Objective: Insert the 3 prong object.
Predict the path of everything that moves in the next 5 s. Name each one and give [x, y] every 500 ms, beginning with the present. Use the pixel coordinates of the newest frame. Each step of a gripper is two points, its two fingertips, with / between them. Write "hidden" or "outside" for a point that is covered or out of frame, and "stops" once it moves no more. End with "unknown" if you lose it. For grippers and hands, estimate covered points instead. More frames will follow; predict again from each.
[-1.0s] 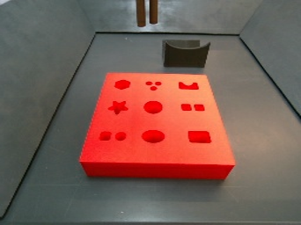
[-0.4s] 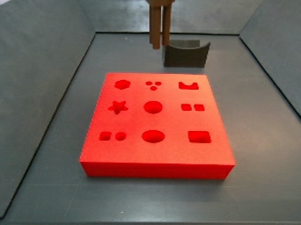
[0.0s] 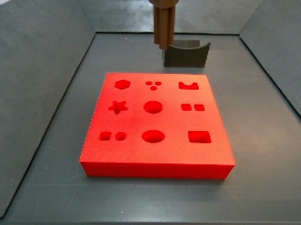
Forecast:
brown three-prong peg: [164, 16] [166, 22] [156, 32] [158, 42] [160, 54] [159, 62] [153, 65] [152, 75] [152, 81] [152, 83] [153, 84]
red block with shaped holes: [157, 124] [157, 124] [157, 124] [157, 124] [157, 124] [157, 124] [154, 124] [154, 125] [156, 127] [157, 130] [157, 132]
gripper: outside [177, 2]/[157, 7] [167, 20]/[150, 23] [171, 32]/[154, 36] [171, 45]/[155, 49] [169, 53]/[153, 57] [164, 56]/[147, 59] [161, 68]/[145, 72] [162, 72]/[146, 76] [161, 75]/[146, 79] [160, 76]/[145, 80]

